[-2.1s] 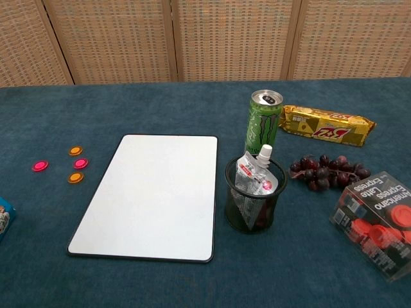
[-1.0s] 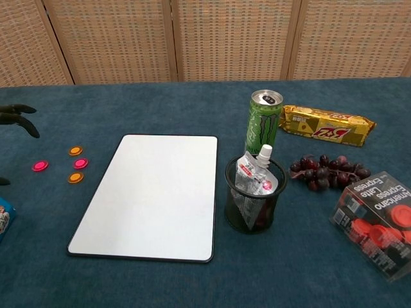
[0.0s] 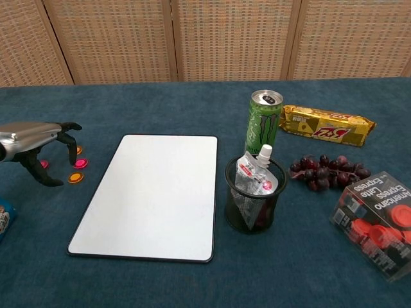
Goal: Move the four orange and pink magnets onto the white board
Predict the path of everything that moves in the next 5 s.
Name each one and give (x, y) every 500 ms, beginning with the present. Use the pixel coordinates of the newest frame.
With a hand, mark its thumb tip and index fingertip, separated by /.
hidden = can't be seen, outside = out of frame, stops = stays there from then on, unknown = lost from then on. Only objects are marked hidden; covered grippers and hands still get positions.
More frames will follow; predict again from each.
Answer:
orange round magnet: (76, 177) (76, 177) (78, 176) (99, 177) (126, 188) (132, 182) stops
pink round magnet: (80, 163) (80, 163) (80, 163) (80, 163) hidden hidden (80, 163) (80, 163) (80, 164) (85, 166) (106, 172)
five-fingered robot hand: (62, 184)/(73, 164) (69, 184)/(79, 169) (72, 184)/(81, 169) (93, 186)/(102, 170) (120, 196)/(128, 180) (117, 182)/(129, 154) (99, 168)/(116, 130) (72, 165)/(83, 147) (72, 171)/(81, 155) (81, 173)/(87, 159) (101, 179)/(108, 165)

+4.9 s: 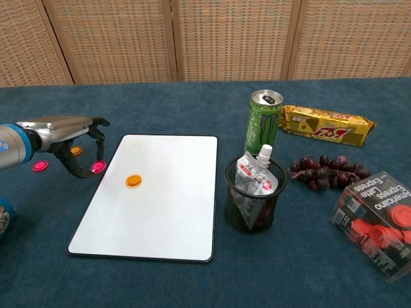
pink round magnet: (98, 167) (138, 191) (130, 202) stops
orange round magnet: (76, 151) hidden hidden (76, 151) (76, 151) (76, 151) (76, 151) (76, 152) (112, 155) (159, 172) (161, 175)
five-fingered robot hand: (93, 174)/(100, 160) (133, 200)/(141, 184) (122, 208)/(137, 187) (79, 160)/(97, 129) (58, 142)/(69, 121) (64, 151)/(71, 137) (71, 157)/(78, 144) (74, 159)/(78, 146) (110, 163)/(116, 150) (156, 181)/(162, 167) (159, 184)/(163, 169)

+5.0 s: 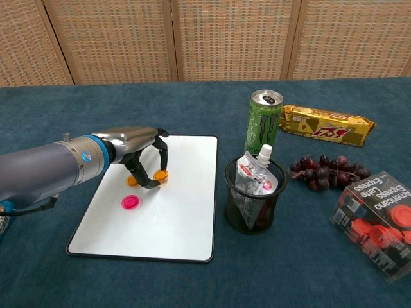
pink round magnet: hidden hidden (40, 166) (40, 166) (40, 166) (40, 166) (43, 163) (68, 162) (140, 181) (155, 189) (164, 195)
five-fingered robot hand: (159, 184)/(163, 169) (141, 176)/(158, 139) (28, 147)/(46, 114) (0, 173)/(10, 143) (26, 169)/(39, 150) (35, 175)/(46, 157) (43, 171)/(50, 157) (68, 170)/(73, 156) (139, 191)/(146, 175) (155, 198)/(160, 182) (164, 204)/(168, 189)

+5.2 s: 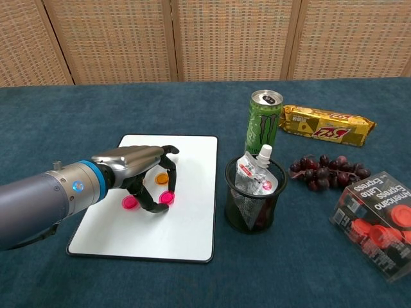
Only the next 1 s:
five-fingered robot hand: (168, 207)/(171, 191) (168, 207)/(182, 180) (112, 171)/(144, 88)

